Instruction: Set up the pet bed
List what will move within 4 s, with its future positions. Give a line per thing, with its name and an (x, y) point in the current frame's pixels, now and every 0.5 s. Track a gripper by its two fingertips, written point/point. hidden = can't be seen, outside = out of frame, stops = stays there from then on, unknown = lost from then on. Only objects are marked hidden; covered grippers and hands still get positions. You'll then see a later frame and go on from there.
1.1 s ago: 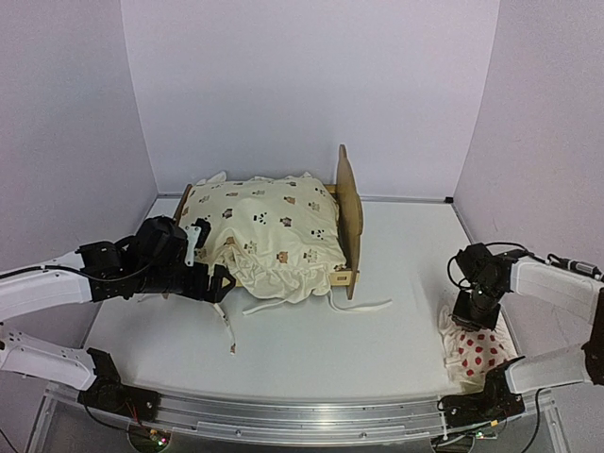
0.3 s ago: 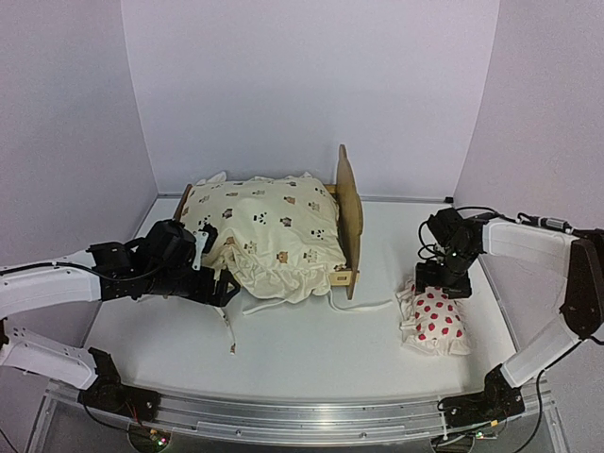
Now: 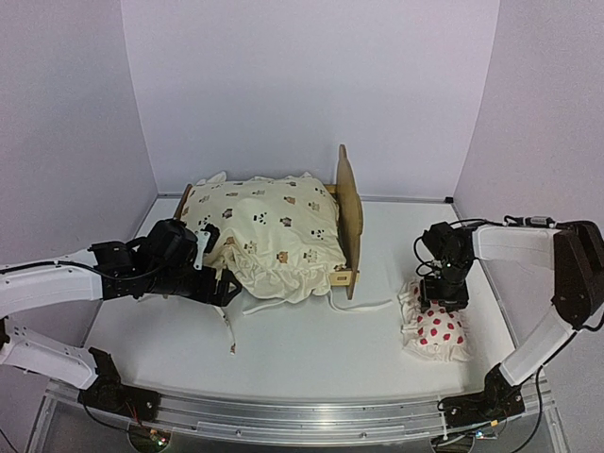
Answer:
white frilled pillow with red spots: (435, 322) (425, 285) (376, 201) (336, 177) (319, 191) (313, 200) stops
robot's left gripper: (205, 281)/(240, 288) (206, 281)/(240, 288) (204, 274)/(238, 281) (203, 274)/(238, 280) (204, 274)/(238, 280) (206, 273)/(239, 278) (206, 273)/(239, 278) (203, 253)/(239, 260) (168, 216)/(209, 224)
robot's right gripper: (424, 310)/(446, 310) (426, 265)/(426, 265) (372, 170)/(372, 170) (331, 166)/(331, 166) (314, 175)/(314, 175) (314, 187)/(315, 187) (304, 184)/(336, 185) (300, 162)/(338, 165) (394, 234)/(430, 228)

